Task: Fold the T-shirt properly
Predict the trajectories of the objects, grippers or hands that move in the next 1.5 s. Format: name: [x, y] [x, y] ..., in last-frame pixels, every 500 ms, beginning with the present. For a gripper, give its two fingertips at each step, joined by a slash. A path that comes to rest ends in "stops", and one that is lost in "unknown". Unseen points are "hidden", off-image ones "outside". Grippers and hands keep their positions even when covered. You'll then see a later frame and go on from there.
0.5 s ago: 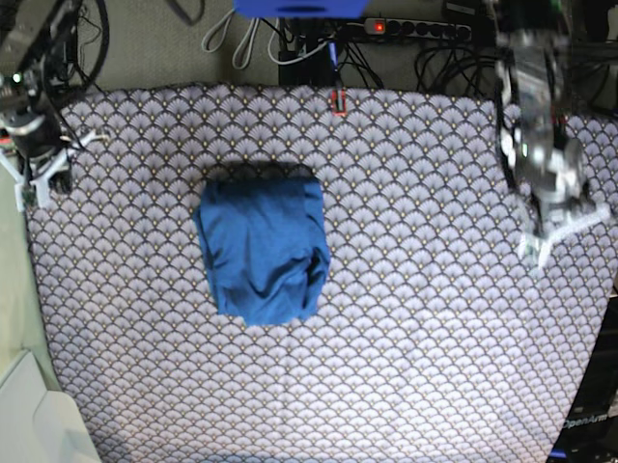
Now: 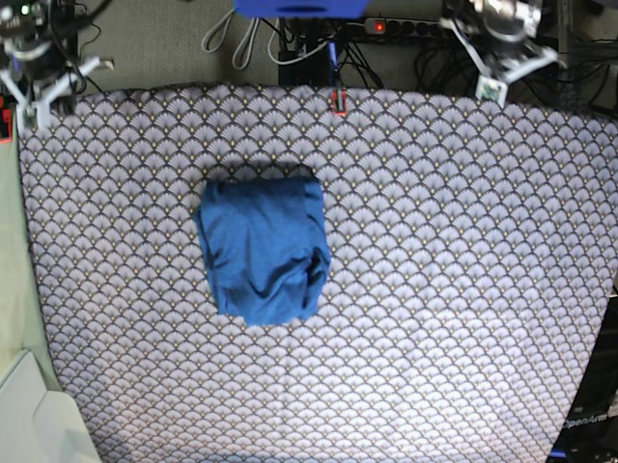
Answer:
robot's left gripper: [488, 60]/[486, 60] [464, 7]/[462, 7] outside outside
robot's right gripper: [70, 104]/[68, 104] [92, 16]/[91, 16] outside outside

